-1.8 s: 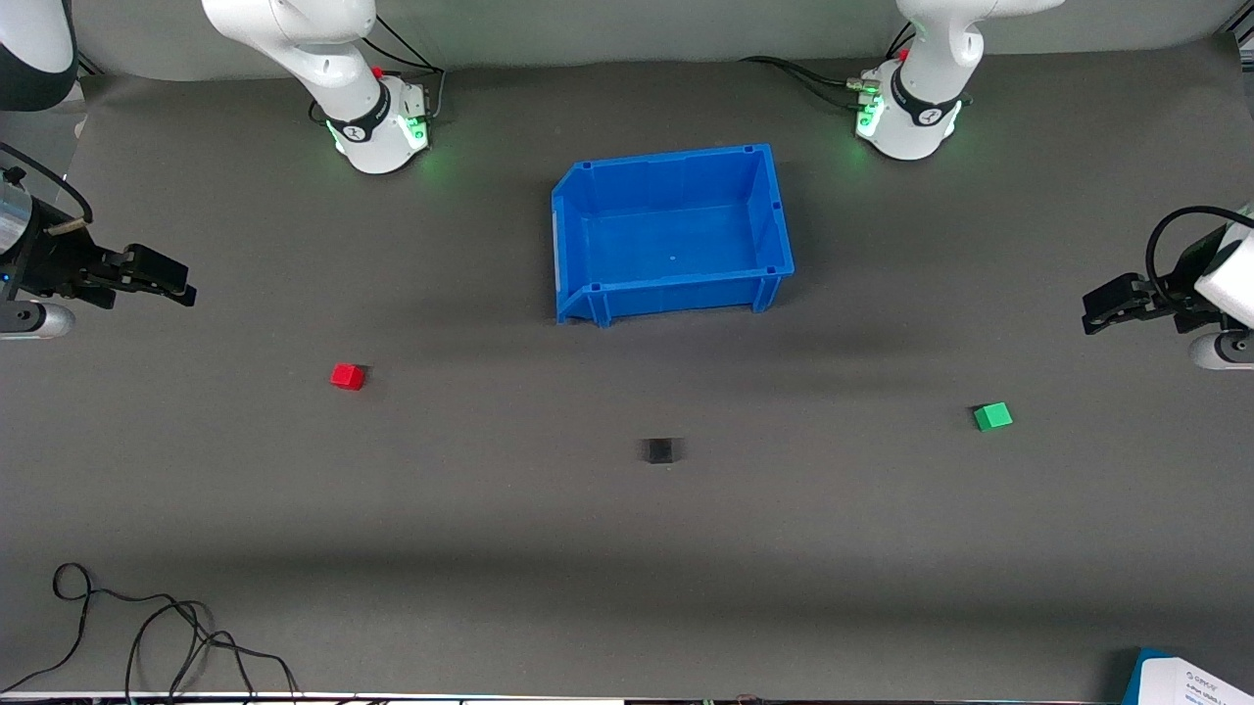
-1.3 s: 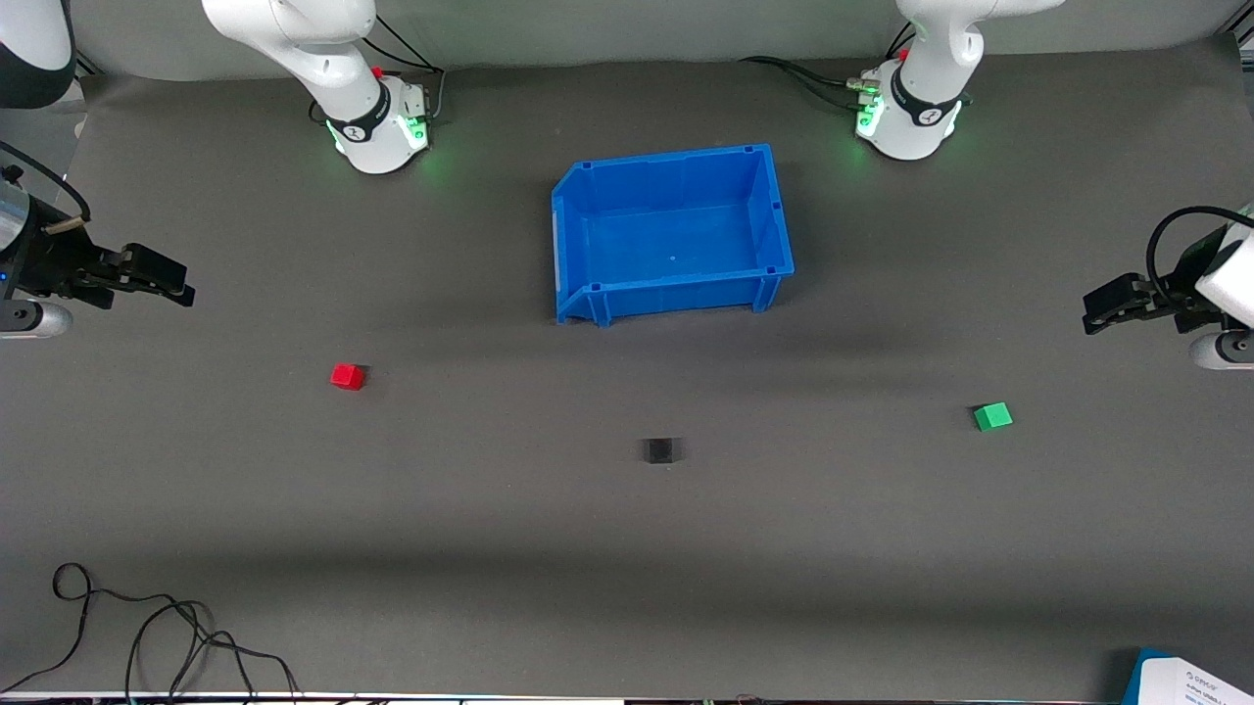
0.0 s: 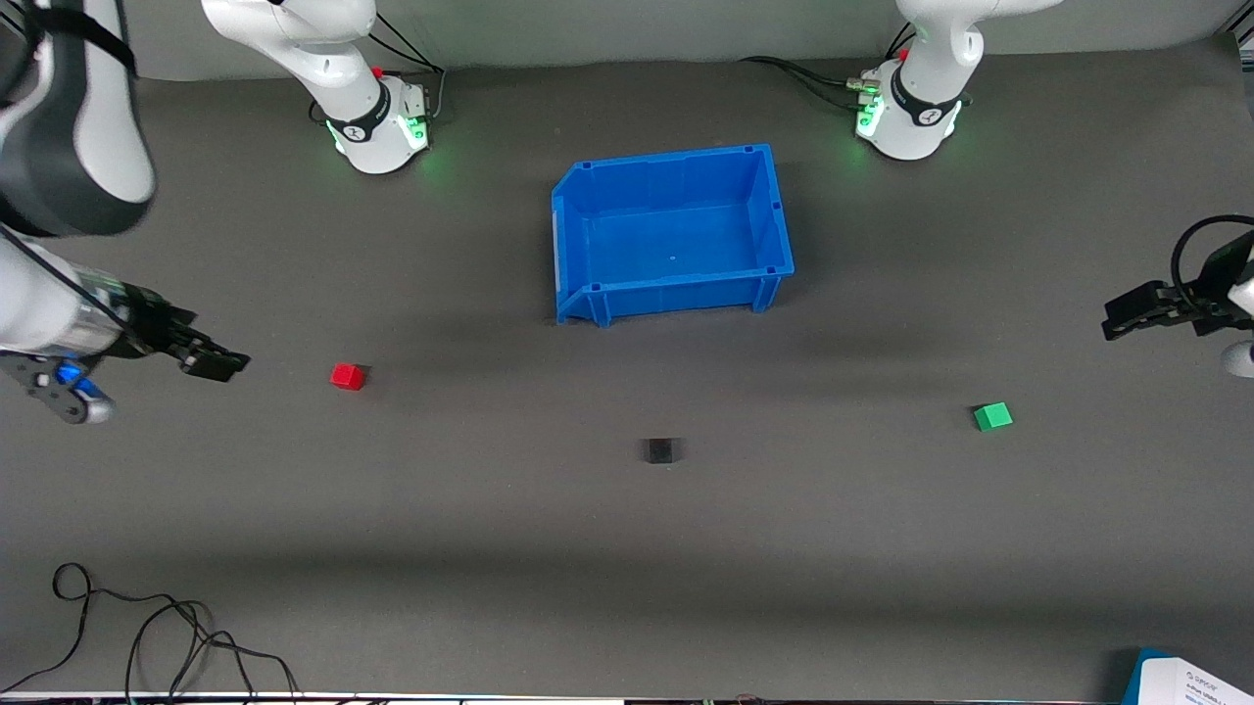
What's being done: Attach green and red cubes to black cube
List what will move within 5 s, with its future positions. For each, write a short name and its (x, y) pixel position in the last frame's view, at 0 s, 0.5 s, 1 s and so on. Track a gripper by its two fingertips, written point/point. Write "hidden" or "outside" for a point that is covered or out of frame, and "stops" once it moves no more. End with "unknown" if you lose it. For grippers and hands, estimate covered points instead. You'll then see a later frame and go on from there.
green cube: (993, 415) (993, 415) (993, 415) (993, 415) (993, 415) (993, 415) (993, 415) (992, 415) (990, 415) (993, 415) (1028, 415)
robot's left gripper: (1107, 333)/(1191, 329) (1124, 359)/(1199, 350) (1071, 390)/(1135, 380) (996, 400)/(1050, 388) (972, 420)/(1023, 409) (970, 424)/(1017, 414) (973, 422)/(1009, 415) (979, 426)/(1008, 420) (981, 429)/(1004, 425) (983, 429)/(1003, 425) (1015, 427)/(1036, 421)
robot's right gripper: (195, 323)/(244, 362) (278, 342)/(302, 393) (324, 353)/(336, 402) (329, 350)/(332, 399) (345, 351)/(347, 399) (356, 355)/(360, 402) (343, 356)/(346, 402) (366, 366)/(370, 385) (356, 360)/(360, 379) stops

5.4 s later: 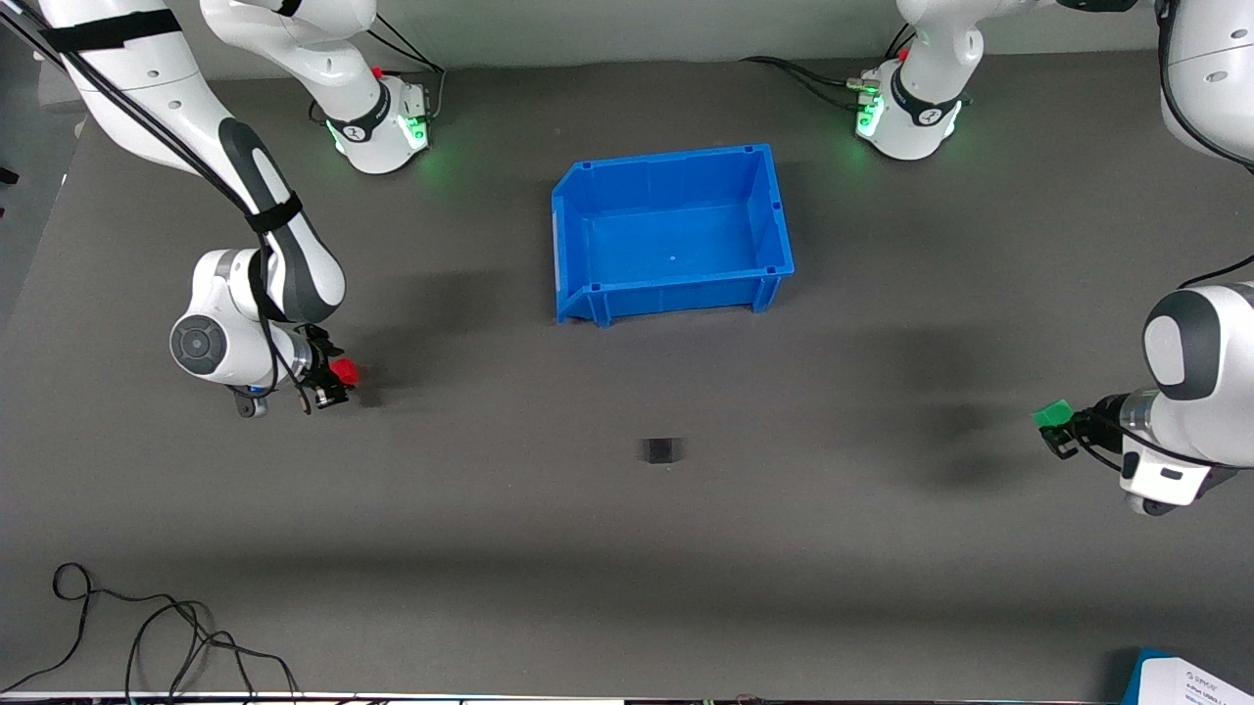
red cube: (343, 372) (343, 372) (343, 372) (340, 371) (349, 385) (418, 426) (529, 458) (612, 448) (635, 443) stops
green cube: (1054, 415) (995, 436) (915, 456) (868, 454) (854, 455) (851, 455) (835, 451) (801, 446) (775, 445) (756, 446) (737, 445)
robot's left gripper: (1046, 433)/(1066, 421) (998, 453)/(1009, 433) (919, 473)/(922, 450) (864, 469)/(867, 446) (859, 470)/(861, 447) (858, 471)/(860, 448) (838, 465)/(841, 443) (805, 458)/(808, 437) (774, 459)/(776, 438) (761, 459)/(763, 439) (742, 459)/(744, 439)
robot's right gripper: (339, 355)/(349, 387) (320, 354)/(333, 384) (325, 354)/(336, 386) (335, 356)/(343, 384) (337, 373)/(343, 392) (415, 417)/(417, 440) (526, 451)/(524, 473) (623, 438)/(621, 460) (627, 437)/(626, 459) (630, 444)/(629, 465) (637, 438)/(636, 459)

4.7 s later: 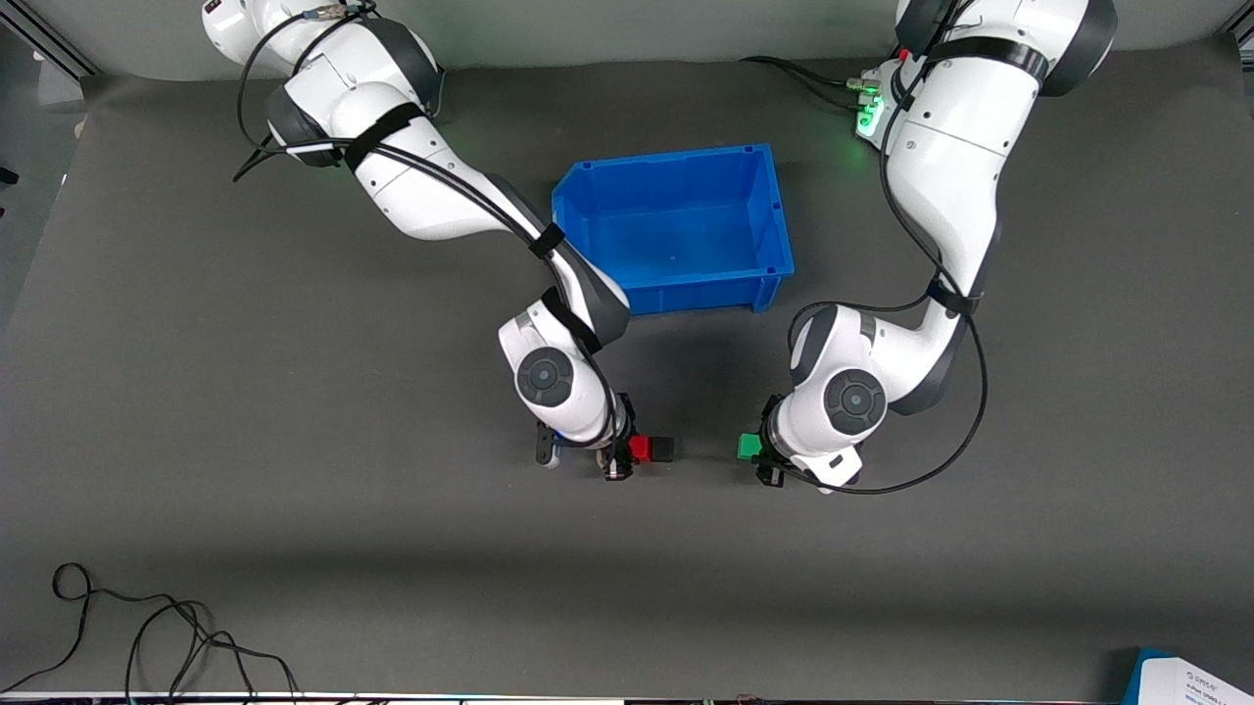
green cube: (750, 446) (731, 444) (716, 442) (705, 441) (694, 441) (695, 446) stops
robot's left gripper: (756, 460)/(758, 439) (736, 457)/(738, 437) (723, 455)/(726, 434) (707, 453)/(709, 433) (699, 455)/(702, 435) (701, 459)/(704, 439) (703, 465)/(705, 445) (703, 478)/(708, 433) (740, 504)/(744, 450) (814, 524)/(823, 466) (952, 496)/(976, 434)
robot's right gripper: (635, 440)/(634, 462) (639, 436)/(639, 457) (639, 436)/(639, 457) (640, 437)/(639, 458) (644, 442)/(643, 463) (647, 443)/(645, 464) (648, 442)/(646, 463) (649, 442)/(646, 464) (647, 436)/(643, 481) (610, 414)/(624, 466) (515, 402)/(550, 450)

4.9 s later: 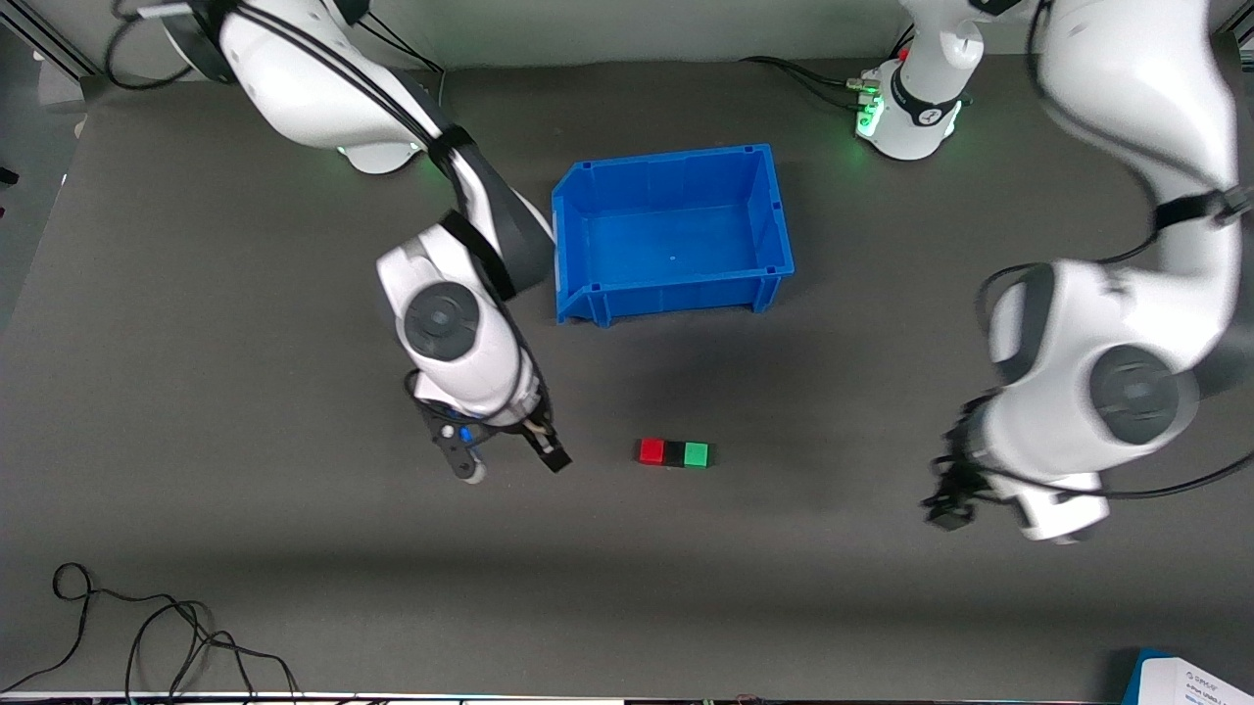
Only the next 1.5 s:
robot's left gripper: (932, 503)/(953, 441) (1106, 413)/(1148, 351) (1149, 323)/(1223, 281) (1124, 317)/(1212, 304)
robot's right gripper: (526, 406)/(558, 455) (358, 345)/(411, 379) (196, 312)/(263, 324) (162, 299)/(233, 307)

